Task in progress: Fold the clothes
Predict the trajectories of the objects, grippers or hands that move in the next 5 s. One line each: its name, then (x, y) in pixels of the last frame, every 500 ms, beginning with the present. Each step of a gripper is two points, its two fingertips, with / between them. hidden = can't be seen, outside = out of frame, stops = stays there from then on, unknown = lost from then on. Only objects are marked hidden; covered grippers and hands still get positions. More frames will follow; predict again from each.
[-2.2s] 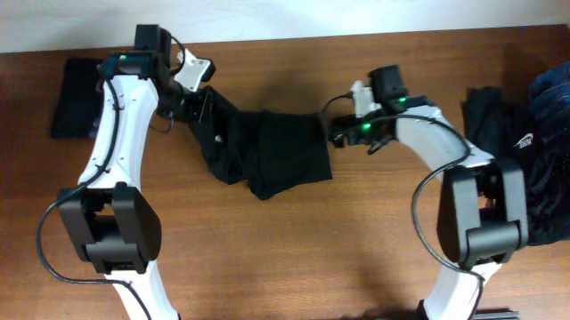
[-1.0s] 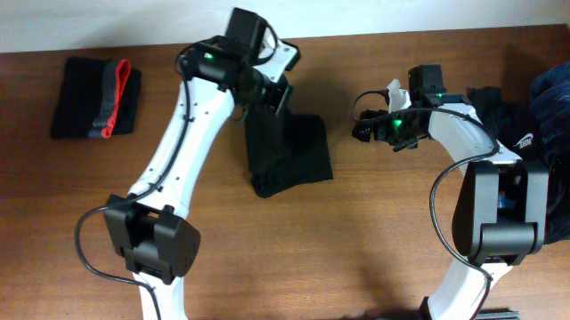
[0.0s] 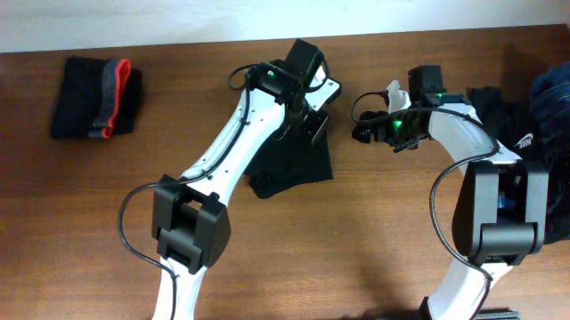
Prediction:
robot's left gripper: (310, 129)/(321, 135) (296, 103)/(307, 108) (265, 113)/(273, 116) (277, 137)/(285, 139) (266, 120)/(290, 124) (265, 138)/(286, 141) (269, 152)/(295, 157) (267, 172)/(291, 177) (263, 156)/(291, 161) (252, 141)/(283, 146) (250, 139)/(281, 144)

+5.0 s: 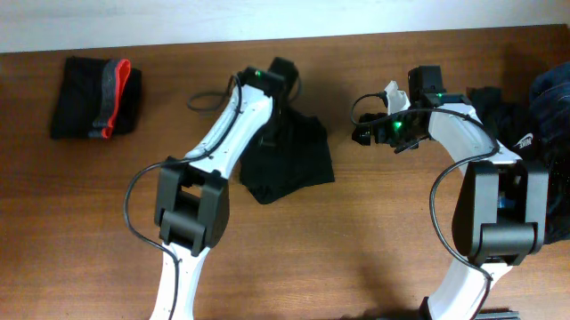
black garment: (285, 154) (286, 153) (287, 154) (287, 153) (287, 151) (288, 149) (287, 148) (286, 146) (285, 145) (270, 126) (236, 94)
robot's left gripper: (250, 139)/(281, 144) (278, 115)/(309, 119) (282, 128)/(311, 133) (279, 119)/(312, 125) (298, 129)/(340, 136) (294, 135)/(333, 135) (300, 134)/(337, 135) (301, 140)/(334, 142) (314, 142)/(315, 143) (292, 111)/(294, 112) (232, 65)/(234, 65)
robot's right gripper: (354, 137)/(386, 139) (354, 137)/(386, 140) (354, 137)/(386, 140) (355, 138)/(387, 140) (374, 141)/(409, 145) (408, 143)/(444, 157) (410, 143)/(445, 157) (410, 140)/(446, 154) (411, 140)/(446, 154) (411, 139)/(446, 153) (411, 135)/(446, 149)

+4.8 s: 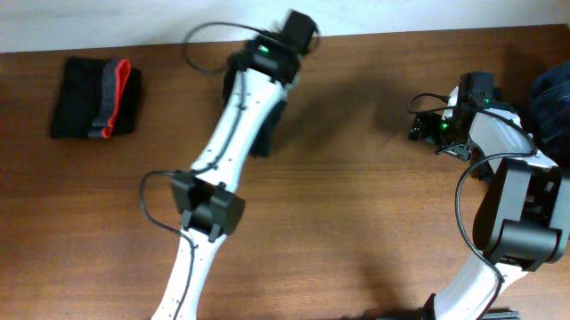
black garment: (255, 102) (198, 82) (117, 66) (77, 65) (38, 64) (30, 69) (30, 76) (41, 82) (61, 89) (81, 96) (86, 98)
folded black garment with red and grey waistband: (96, 98) (96, 98) (96, 98) (96, 98) (96, 98) (96, 98) (96, 98) (99, 98) (103, 99) (107, 99) (108, 100)
robot's left gripper: (252, 78)/(254, 79) (195, 51)/(197, 52) (90, 22)/(93, 23) (8, 14)/(11, 15) (1, 36)/(4, 36) (32, 58)/(34, 58) (11, 51)/(14, 52) (47, 57)/(50, 58) (98, 58)/(100, 59) (128, 92)/(130, 93) (123, 98)/(148, 107)

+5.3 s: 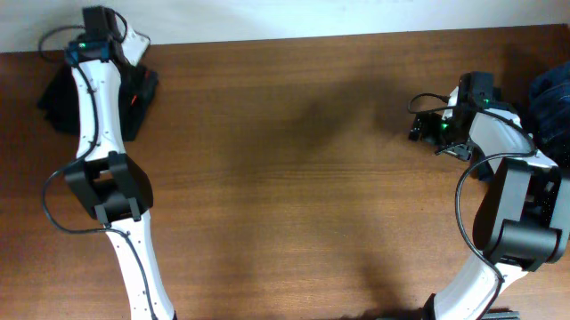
black garment: (86, 98) (88, 87) (88, 90) (88, 90) (89, 89) (89, 89) (89, 88) (89, 88) (94, 84) stops
robot's left gripper: (112, 72)/(150, 87) (84, 53)/(84, 53) (112, 93)/(112, 93) (114, 81)/(114, 81) (107, 87)/(107, 87) (100, 115)/(100, 115) (110, 129)/(110, 129) (121, 132)/(121, 132) (136, 118)/(136, 118) (99, 92)/(123, 88) (39, 74)/(94, 63)

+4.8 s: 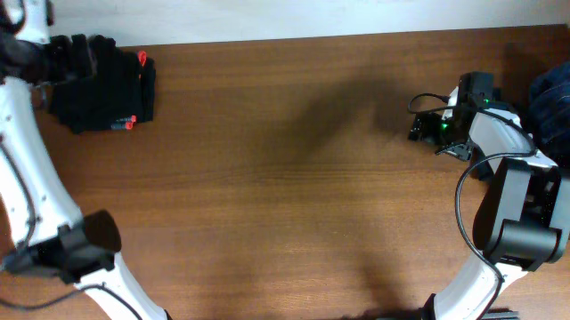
robot's right gripper: (411, 135)/(446, 149) (411, 135)/(446, 149) (411, 135)/(446, 149) (410, 134)/(445, 147) (356, 99)/(400, 97) (413, 191)/(472, 170) (452, 231)/(515, 221) (410, 180)/(463, 175) (408, 181)/(458, 178) (394, 186)/(441, 180) (384, 196)/(430, 188)

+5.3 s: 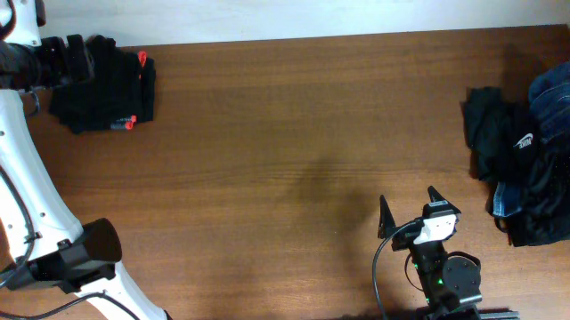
robot's left gripper: (40, 75)/(94, 64) (40, 75)/(94, 64) (43, 74)/(97, 64) (54, 97)/(108, 86) (49, 98)/(119, 96) (81, 198)/(148, 197) (112, 176)/(169, 179) (143, 179)/(193, 188) (160, 190)/(207, 203) (162, 197)/(209, 209) (150, 205)/(199, 209)

